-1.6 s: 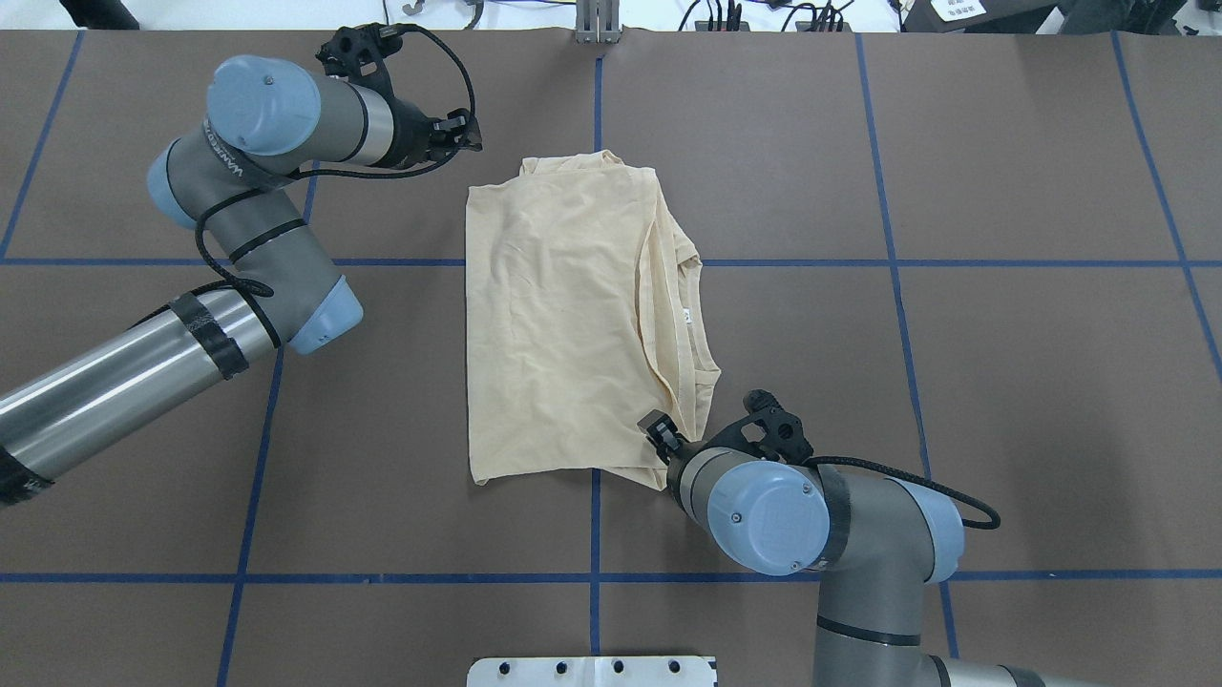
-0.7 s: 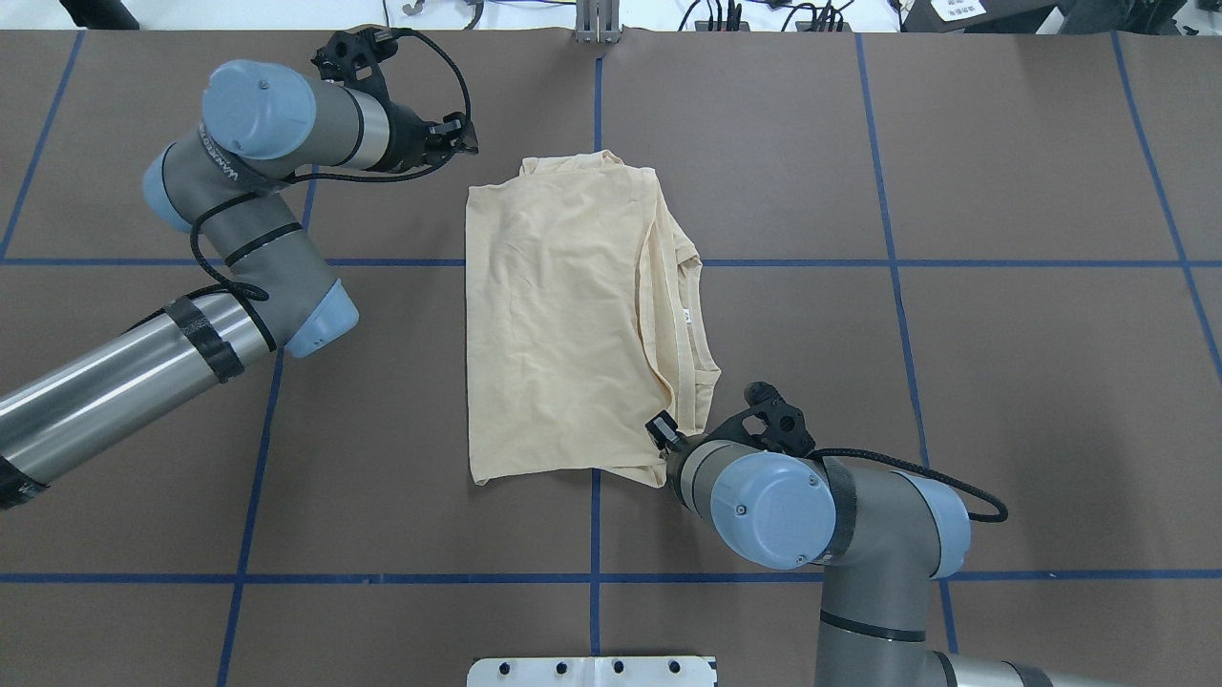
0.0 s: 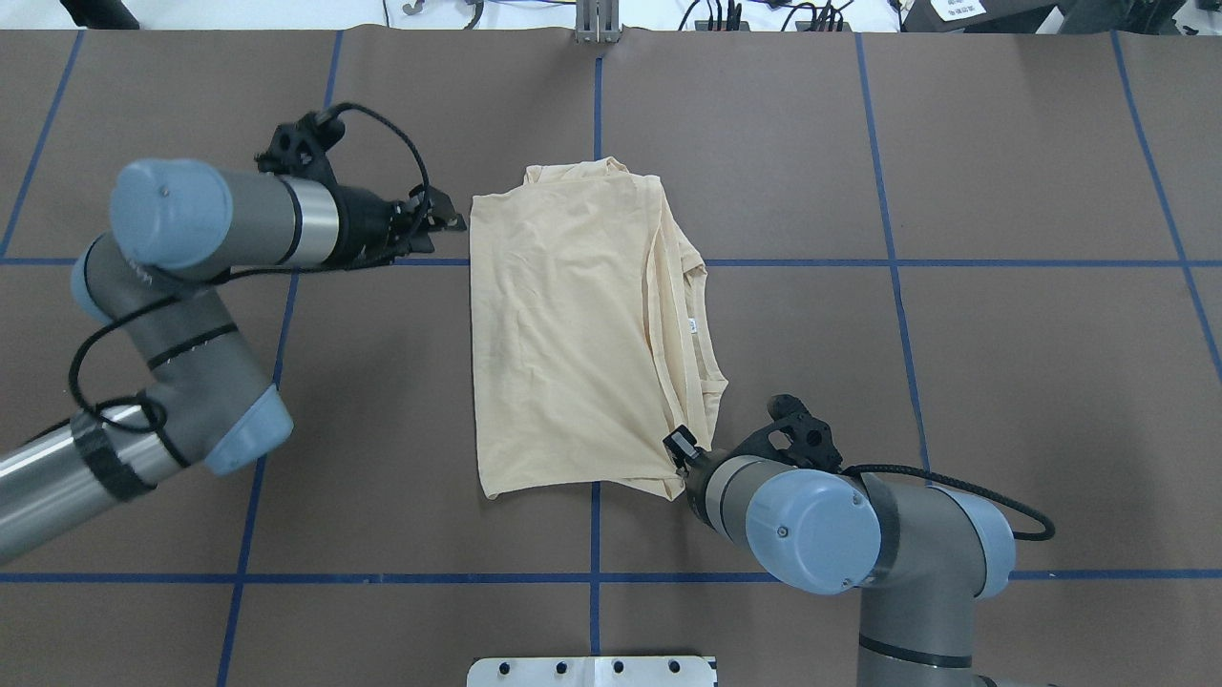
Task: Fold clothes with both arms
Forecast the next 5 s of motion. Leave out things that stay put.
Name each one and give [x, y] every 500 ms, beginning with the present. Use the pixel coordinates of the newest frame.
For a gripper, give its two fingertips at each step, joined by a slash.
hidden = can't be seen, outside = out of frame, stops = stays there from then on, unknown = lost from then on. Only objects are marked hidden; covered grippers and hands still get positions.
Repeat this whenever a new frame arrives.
cream shirt: [590, 330] [592, 335] [593, 340] [594, 342] [594, 342] [591, 354] [584, 381] [577, 397] [582, 370] [564, 332] [556, 319]
robot's left gripper: [435, 239]/[466, 220] [466, 421]/[511, 381] [485, 504]/[526, 466] [494, 514]/[522, 488] [485, 516]/[513, 490] [488, 513]/[506, 496] [491, 509]/[492, 509] [460, 553]/[460, 552] [475, 371]/[476, 371] [445, 265]/[445, 264] [403, 204]/[428, 186]
robot's right gripper: [685, 468]/[686, 470] [687, 489]/[689, 490] [687, 489]/[688, 491] [687, 488]/[688, 490] [686, 488]/[688, 490] [687, 488]/[689, 490] [687, 489]/[689, 491] [710, 497]/[712, 499] [673, 353]/[675, 356] [640, 267]/[641, 269] [643, 159]/[669, 184]

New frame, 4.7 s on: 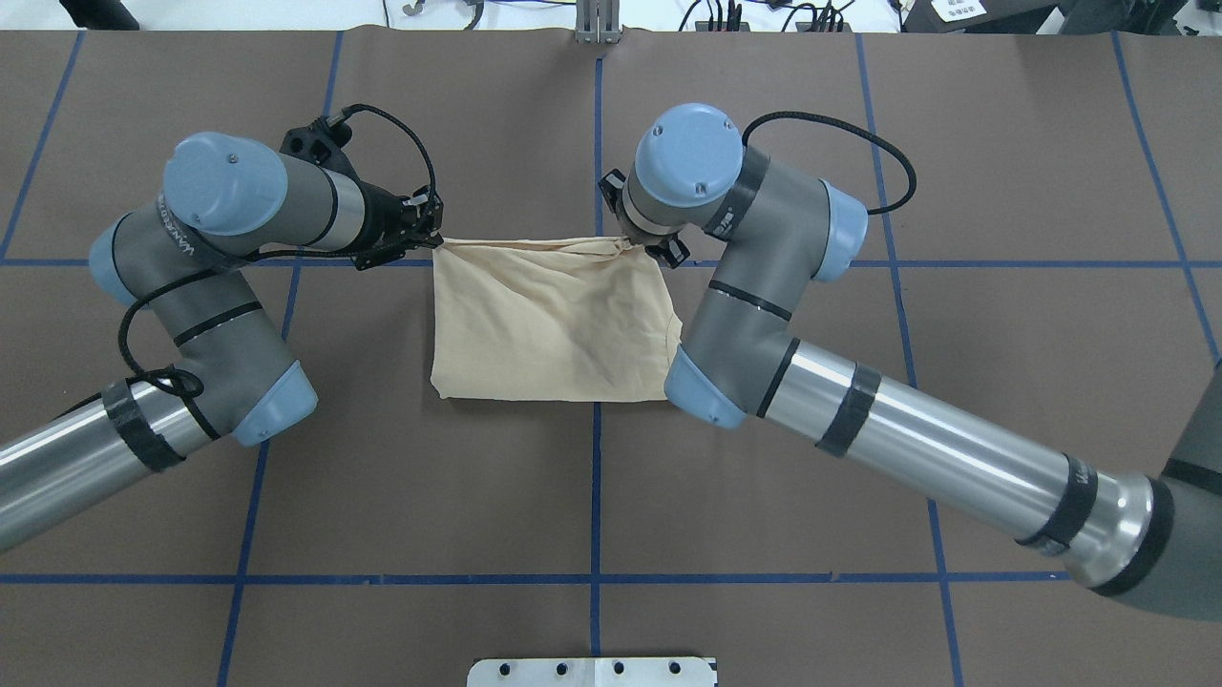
robot's left gripper: [437, 241]/[438, 240] [386, 190]/[422, 165] [287, 154]/[347, 141] [35, 122]/[97, 144] outside outside outside outside outside outside outside
robot's right gripper: [634, 236]/[636, 238] [660, 129]/[701, 166] [817, 98]/[877, 129] [1089, 92]/[1160, 93] outside outside outside outside outside outside outside

